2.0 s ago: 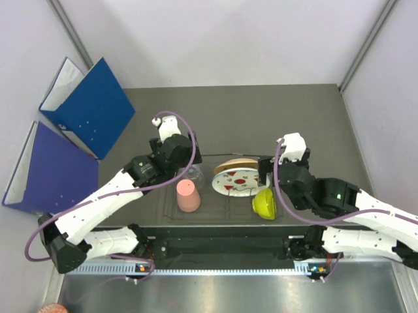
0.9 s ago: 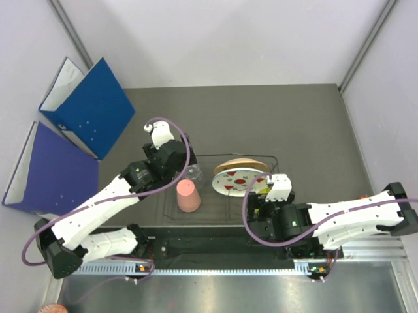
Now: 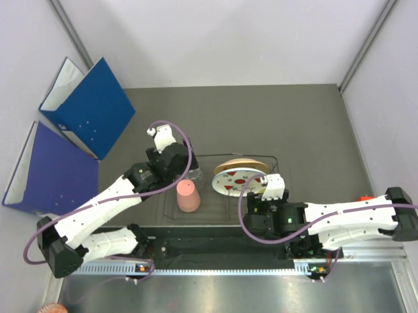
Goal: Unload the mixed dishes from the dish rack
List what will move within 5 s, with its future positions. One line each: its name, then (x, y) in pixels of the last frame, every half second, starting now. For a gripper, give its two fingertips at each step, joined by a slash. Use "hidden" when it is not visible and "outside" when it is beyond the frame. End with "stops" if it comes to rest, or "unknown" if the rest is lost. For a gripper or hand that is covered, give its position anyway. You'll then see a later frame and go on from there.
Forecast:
lime green bowl: (264, 204) (263, 205) (262, 206) (260, 204) (261, 205) (261, 206) (261, 207) (267, 198) (262, 166) (246, 155) (236, 160)
robot's left gripper: (168, 162)/(192, 156) (168, 163)/(191, 157) (168, 164)/(191, 158) (167, 164)/(190, 158) (167, 165)/(190, 159) (168, 167)/(191, 161) (171, 169)/(193, 164) (171, 169)/(194, 164) (167, 157)/(191, 153) (165, 122)/(193, 121) (200, 116)/(224, 127)
robot's right gripper: (252, 203)/(272, 201) (252, 203)/(267, 201) (257, 206)/(260, 206) (255, 202)/(259, 201) (256, 203)/(260, 203) (256, 206)/(260, 205) (257, 205)/(260, 205) (261, 194)/(264, 193) (253, 170)/(253, 169) (229, 168)/(229, 168) (227, 176)/(227, 176)

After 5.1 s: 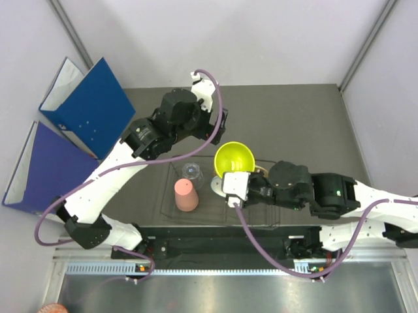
lime green bowl: (234, 161) (230, 162) (226, 162) (225, 159) (225, 158) (225, 158) (196, 104) (174, 100) (161, 107) stops
robot's left gripper: (200, 116)/(223, 128) (201, 121)/(219, 132) (202, 141)/(217, 153) (206, 153)/(214, 160) (215, 152)/(215, 152) (215, 151)/(216, 151) (186, 101)/(186, 101) (161, 108)/(161, 108) (151, 113)/(151, 113) (149, 117)/(156, 113) (143, 89)/(155, 81)
robot's right gripper: (226, 180)/(226, 180) (226, 185)/(226, 185) (221, 180)/(221, 179) (220, 178)/(220, 178) (219, 176)/(219, 175) (221, 180)/(227, 151) (241, 129)/(270, 111) (246, 147)/(274, 138) (240, 152)/(266, 144) (236, 153)/(262, 145) (236, 151)/(263, 145)

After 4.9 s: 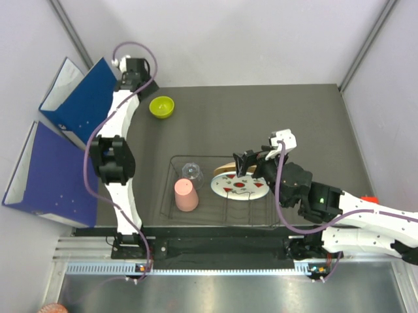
large pink cup: (186, 196) (186, 196) (186, 196) (186, 196) (187, 195) (189, 194) (185, 158) (229, 129) (237, 111) (238, 114) (237, 115)
robot's left gripper: (143, 97)/(154, 89) (171, 123)/(192, 119) (163, 169)/(186, 167) (169, 182)/(192, 182) (175, 186)/(192, 187) (177, 180)/(194, 181) (168, 149)/(186, 150) (213, 117)/(226, 119) (218, 103)/(218, 100) (221, 106)/(218, 105) (220, 108)/(217, 105)
robot's right gripper: (236, 152)/(262, 145) (247, 145)/(274, 142) (245, 149)/(272, 146) (244, 152)/(271, 149) (243, 155)/(270, 152) (244, 155)/(270, 152) (248, 153)/(275, 151) (274, 129)/(294, 132) (282, 128)/(299, 128) (249, 121)/(268, 118) (240, 117)/(240, 117)

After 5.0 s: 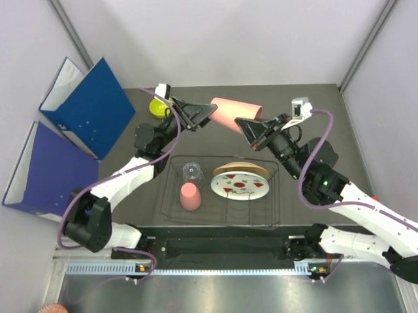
large pink cup: (236, 115) (283, 83) (316, 78) (326, 109) (325, 117) (325, 121) stops
robot's left gripper: (219, 108)/(216, 105) (182, 98)/(191, 87) (179, 134)/(192, 122) (183, 147)/(196, 135) (184, 150)/(197, 137) (184, 151)/(198, 138) (186, 152)/(200, 140) (186, 152)/(200, 141) (166, 147)/(185, 138) (171, 166)/(194, 165) (173, 187)/(196, 188)
robot's right gripper: (240, 117)/(240, 117) (291, 51)/(291, 51) (308, 91)/(309, 92) (323, 107)/(323, 107) (318, 114)/(319, 115) (314, 119)/(318, 122) (319, 114)/(323, 117) (322, 98)/(328, 103) (283, 68)/(298, 74) (264, 119)/(282, 120) (259, 122)/(278, 123)

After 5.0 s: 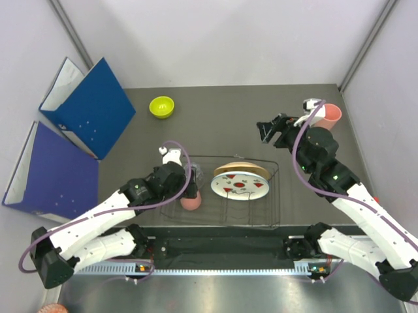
small pink cup: (190, 196) (188, 196) (186, 179) (198, 145) (216, 126) (225, 116) (230, 117) (236, 120) (286, 83) (337, 65) (350, 91)
robot's left gripper: (173, 188)/(196, 189) (178, 191)/(194, 192) (174, 175)/(192, 176) (175, 141)/(193, 142) (198, 120)/(206, 114) (214, 111)/(215, 107) (220, 113)/(219, 110) (225, 117)/(225, 113) (202, 103)/(207, 95) (190, 125)/(200, 114) (191, 141)/(202, 130)
robot's right gripper: (259, 122)/(277, 123) (258, 125)/(276, 126) (259, 125)/(277, 126) (259, 123)/(274, 123) (260, 130)/(270, 125) (250, 131)/(259, 126) (237, 128)/(246, 124) (236, 125)/(237, 125) (269, 98)/(269, 98) (315, 59)/(315, 59) (346, 85)/(346, 85)

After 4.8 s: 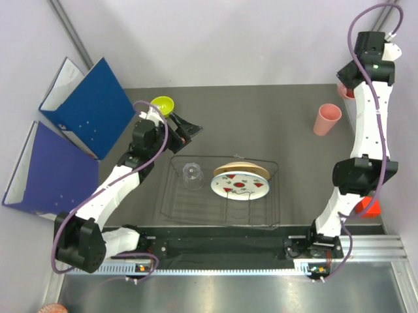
small pink cup: (351, 88) (349, 95) (341, 106) (336, 109) (331, 113) hidden (329, 115) stops
clear drinking glass: (193, 176) (193, 176) (193, 176) (193, 176) (193, 176) (193, 176) (193, 176) (193, 176) (193, 176) (192, 175) (185, 162)
robot's left gripper: (191, 139)/(202, 128) (190, 146)/(202, 136) (191, 151)/(203, 141) (192, 154)/(203, 144) (192, 156)/(204, 145) (182, 151)/(198, 143) (181, 170)/(202, 169) (180, 177)/(201, 176) (181, 176)/(201, 175) (182, 174)/(199, 173) (175, 157)/(193, 156)
robot's right gripper: (343, 81)/(343, 82) (344, 88)/(344, 88) (334, 101)/(334, 101) (331, 103)/(331, 103) (325, 95)/(332, 102) (272, 66)/(291, 73) (242, 120)/(262, 119) (234, 133)/(253, 132) (233, 139)/(252, 137) stops

